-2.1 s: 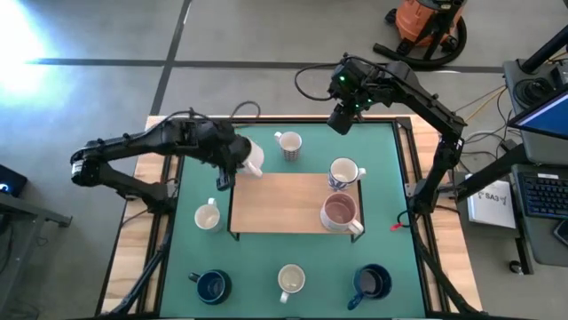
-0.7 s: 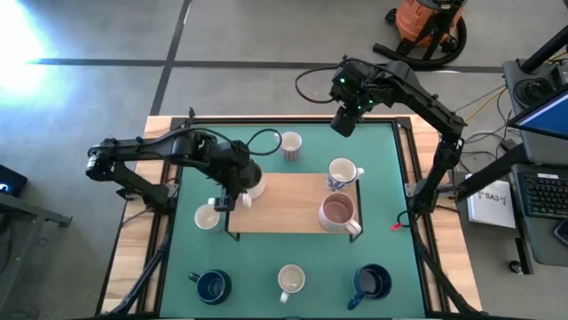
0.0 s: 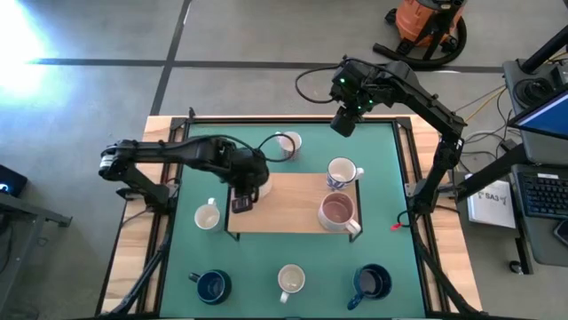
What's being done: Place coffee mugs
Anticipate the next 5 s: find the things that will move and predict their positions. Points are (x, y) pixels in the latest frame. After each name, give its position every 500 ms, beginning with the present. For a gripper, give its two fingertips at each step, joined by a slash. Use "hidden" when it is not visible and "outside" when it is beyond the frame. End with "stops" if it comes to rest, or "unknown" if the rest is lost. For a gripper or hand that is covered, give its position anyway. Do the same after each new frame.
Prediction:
plain white mug: (209, 217) (209, 217) (209, 217) (209, 217) (209, 217) (209, 217) (209, 217) (209, 217) (209, 217) (215, 223) (223, 225)
robot's left gripper: (254, 187)/(254, 191) (249, 187)/(249, 189) (235, 188)/(236, 190) (208, 224)/(209, 226) (207, 227)/(208, 229) (213, 226)/(213, 228) (213, 228)/(214, 230) (211, 226)/(212, 228) (210, 231)/(210, 232) (210, 235)/(210, 235) (226, 236)/(226, 237)
robot's right gripper: (341, 114)/(345, 107) (341, 114)/(345, 107) (341, 114)/(345, 107) (343, 113)/(347, 106) (351, 128)/(355, 121) (372, 142)/(377, 135) (376, 152)/(381, 147) (379, 164)/(384, 158) stops

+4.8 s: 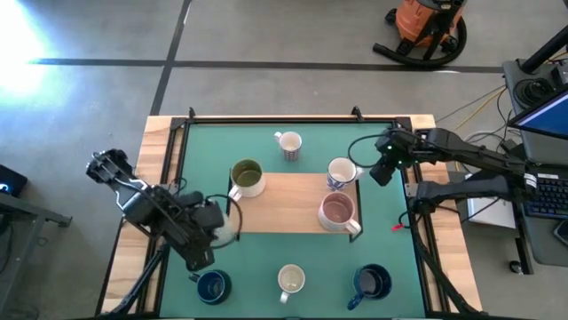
plain white mug: (219, 228) (229, 221) (236, 218) stops
robot's left gripper: (216, 236)/(217, 236) (236, 230)/(237, 231) (244, 229)/(245, 230) (244, 227)/(244, 227) (245, 226)/(246, 228) (247, 225)/(248, 227) (245, 221)/(247, 226) (242, 226)/(246, 237) (235, 234)/(239, 246) (253, 171)/(257, 181) (274, 140)/(276, 149)

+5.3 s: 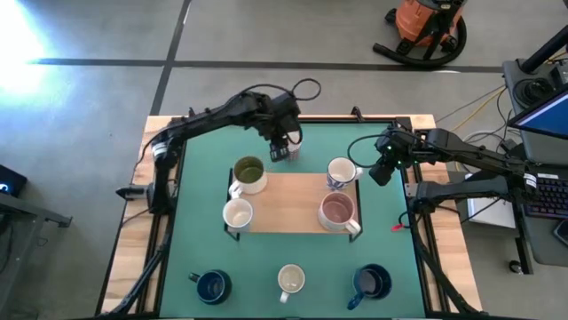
small checkered mug: (289, 146) (289, 146) (289, 146) (289, 146) (288, 148) (288, 147) (286, 158) (282, 175) (280, 180) stops
robot's left gripper: (282, 134)/(284, 143) (286, 128)/(289, 135) (284, 127)/(287, 134) (286, 134)/(288, 138) (287, 137)/(287, 138) (286, 131)/(286, 131) (287, 142)/(287, 143) (280, 159)/(281, 159) (280, 164)/(280, 165) stops

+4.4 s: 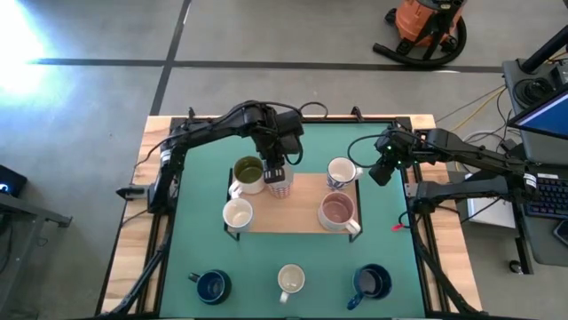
robot's left gripper: (279, 167)/(279, 168) (280, 165)/(280, 170) (281, 165)/(282, 170) (283, 183)/(283, 188) (288, 226)/(287, 232) (275, 264)/(275, 271) (280, 282)/(279, 289) (286, 287)/(285, 296) (292, 297)/(290, 307) (285, 306)/(283, 315) (287, 295)/(285, 305)

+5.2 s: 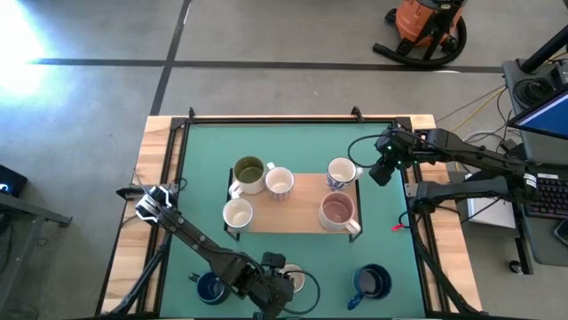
cream mug: (291, 280) (291, 280) (291, 280) (291, 278) (290, 274) (288, 262) (283, 235) (279, 223) (277, 218) (275, 214) (274, 212)
robot's left gripper: (286, 292)/(284, 301) (281, 286)/(279, 295) (282, 286)/(279, 294) (285, 282)/(281, 290) (286, 284)/(286, 285) (281, 274)/(281, 274) (276, 245)/(275, 246) (270, 234)/(270, 235) (271, 230)/(271, 230) (271, 225)/(271, 226) (271, 224)/(270, 225)

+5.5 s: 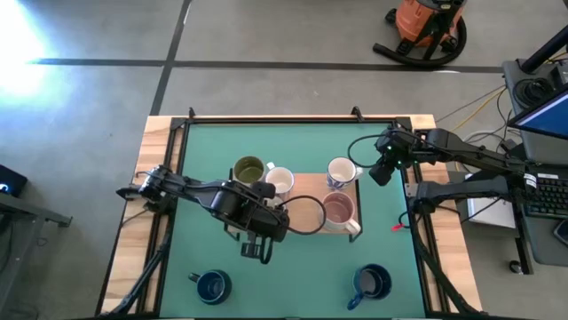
robot's left gripper: (270, 222)/(270, 224) (269, 223)/(268, 224) (262, 246)/(262, 248) (252, 265)/(252, 267) (229, 235)/(229, 237) (214, 198)/(215, 199) (212, 194)/(213, 195) stops
robot's right gripper: (376, 164)/(381, 158) (376, 164)/(381, 158) (376, 164)/(381, 158) (376, 164)/(381, 158) (363, 155)/(368, 151) (366, 177)/(370, 172) (391, 189)/(397, 185) (392, 228)/(396, 222) (386, 262)/(388, 255) (381, 264)/(384, 257) (376, 272)/(377, 264)

